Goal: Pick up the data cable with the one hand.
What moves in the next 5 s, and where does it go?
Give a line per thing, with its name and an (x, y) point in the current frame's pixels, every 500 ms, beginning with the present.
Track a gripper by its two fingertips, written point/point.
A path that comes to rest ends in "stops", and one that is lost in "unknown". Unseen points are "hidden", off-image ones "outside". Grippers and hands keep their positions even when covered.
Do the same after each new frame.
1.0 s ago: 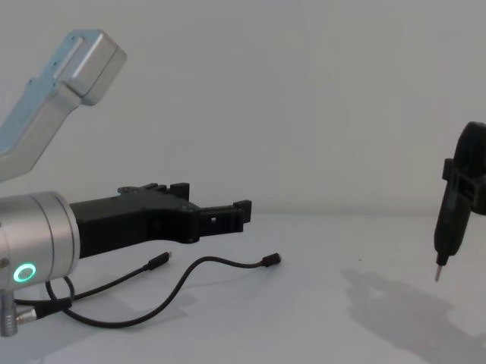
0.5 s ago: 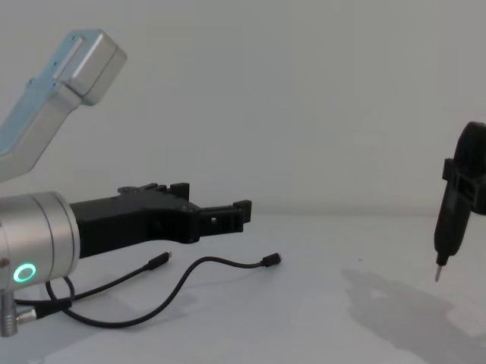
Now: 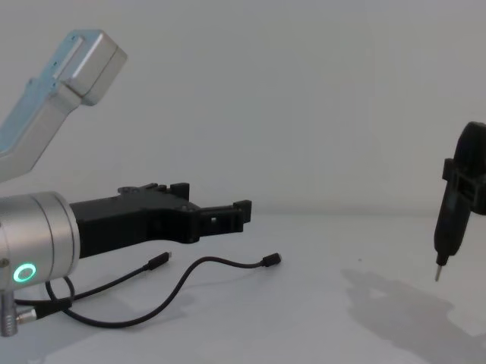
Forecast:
left gripper: (247, 211)/(184, 192) (247, 211)/(184, 192) (249, 222)/(188, 203) (233, 230)/(175, 211) (217, 238)/(162, 218) (219, 249)/(168, 229) (231, 261)/(182, 241) (233, 267)/(188, 249) (229, 268)/(195, 252) (226, 265)/(203, 254) (222, 263)/(212, 256)

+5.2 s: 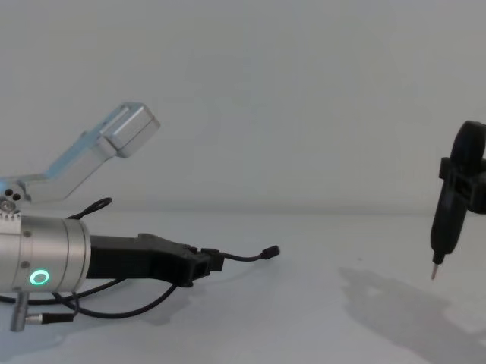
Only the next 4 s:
black data cable: (121, 274) (130, 272) (139, 270) stops
black test pen: (456, 193) (420, 184) (385, 175) (359, 169) (345, 175) (339, 178) (341, 175) stops
left gripper: (220, 262)/(215, 256) (232, 259)/(227, 253) (243, 256)/(238, 249) (247, 256)/(242, 249) stops
right gripper: (456, 178)/(444, 168) (420, 170)/(409, 160) (383, 162)/(373, 152) (356, 157)/(347, 148) (342, 162)/(334, 153) (336, 164)/(328, 155) (338, 161)/(330, 153) stops

